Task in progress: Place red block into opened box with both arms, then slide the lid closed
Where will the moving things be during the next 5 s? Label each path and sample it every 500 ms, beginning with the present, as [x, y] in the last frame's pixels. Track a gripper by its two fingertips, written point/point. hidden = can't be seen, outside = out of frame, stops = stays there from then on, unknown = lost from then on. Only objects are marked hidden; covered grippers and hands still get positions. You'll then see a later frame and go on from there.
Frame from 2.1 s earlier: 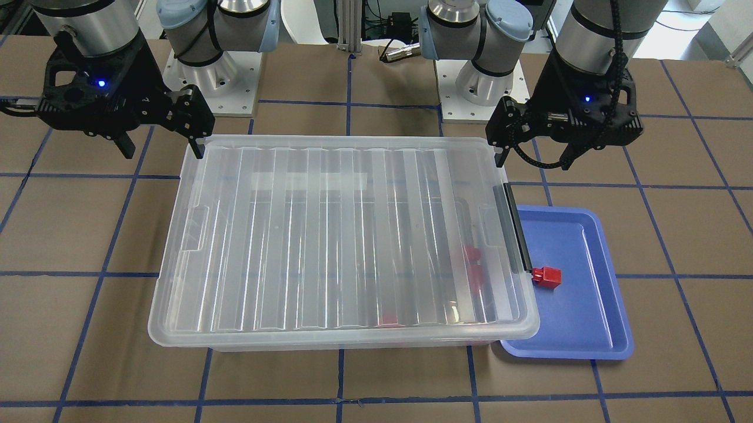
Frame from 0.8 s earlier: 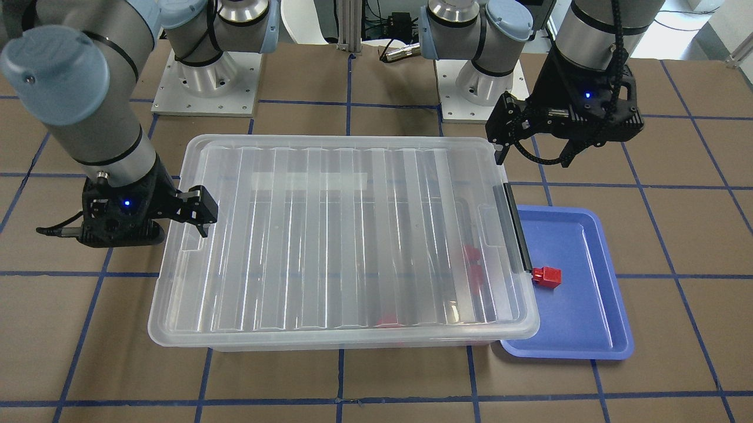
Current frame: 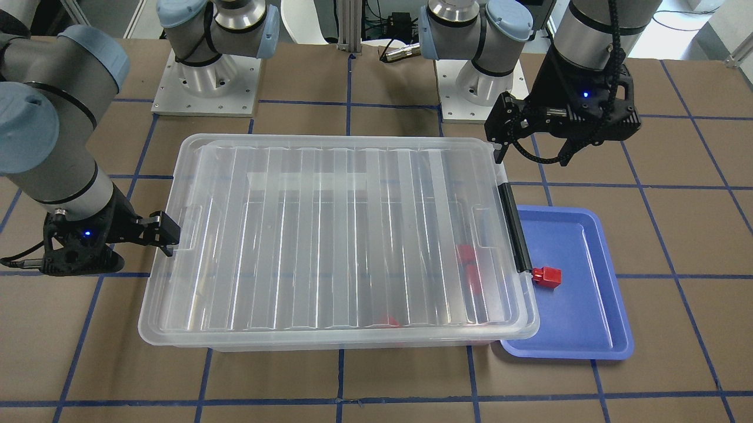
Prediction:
clear plastic lid: [337, 240] [325, 240] [310, 239] [284, 238] [254, 237] [224, 235] stops
robot's left gripper: [558, 163]/[499, 160] [557, 162]/[498, 160] [557, 162]/[498, 160] [557, 162]/[498, 160] [557, 162]/[498, 160] [557, 162]/[498, 160] [593, 172]/[537, 174] [636, 224]/[595, 225] [613, 264]/[584, 265] [582, 288]/[558, 286] [555, 287]/[535, 284]
robot's right gripper: [169, 251]/[113, 256] [164, 251]/[108, 256] [143, 250]/[86, 258] [103, 248]/[45, 254] [75, 247]/[17, 249] [52, 243]/outside [50, 243]/outside [50, 242]/outside [48, 241]/outside [45, 240]/outside [37, 233]/outside

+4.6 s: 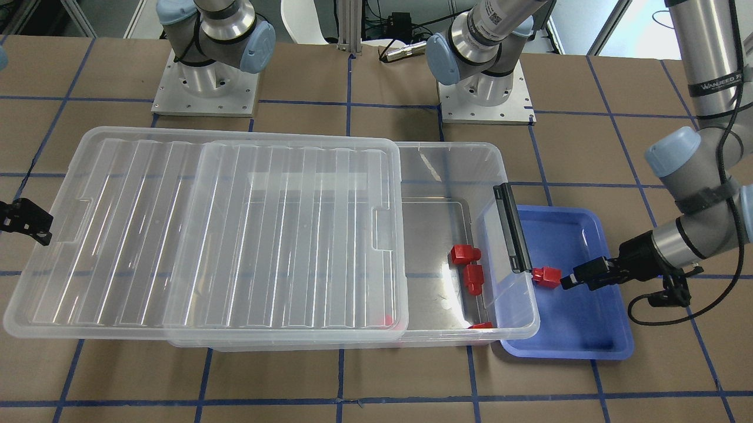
red block: [547, 277] [544, 275] [541, 273] [538, 272] [550, 263] [564, 254] [560, 244] [532, 234] [495, 251] [448, 297] [439, 305]
robot's left gripper: [574, 288]/[552, 287] [553, 286]/[534, 283] [550, 284]/[534, 282] [541, 285]/[536, 284] [541, 285]/[540, 284] [553, 279]/[553, 279] [599, 254]/[599, 254] [562, 240]/[560, 239] [493, 266]/[492, 266] [487, 279]/[461, 276] [531, 252]/[476, 247]
robot's right gripper: [45, 240]/outside [32, 226]/outside [15, 162]/outside [88, 153]/[20, 150] [193, 167]/[129, 165] [200, 171]/[135, 169] [199, 171]/[134, 169] [198, 171]/[133, 169] [186, 172]/[121, 170] [110, 171]/[40, 169] outside

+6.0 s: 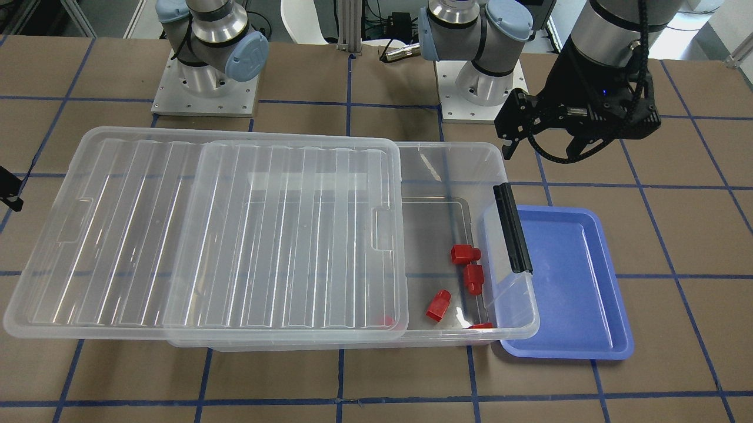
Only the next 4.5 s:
clear plastic lid: [219, 235] [219, 235] [236, 237] [274, 239] [318, 241] [341, 241] stops
robot's right gripper: [16, 206]/outside [35, 214]/outside [62, 224]/[9, 228] [94, 230]/[41, 233] [143, 236]/[92, 237] [163, 237]/[112, 238] [139, 236]/[83, 237] [106, 174]/[38, 174] [183, 158]/[117, 157] [206, 169]/[140, 168]

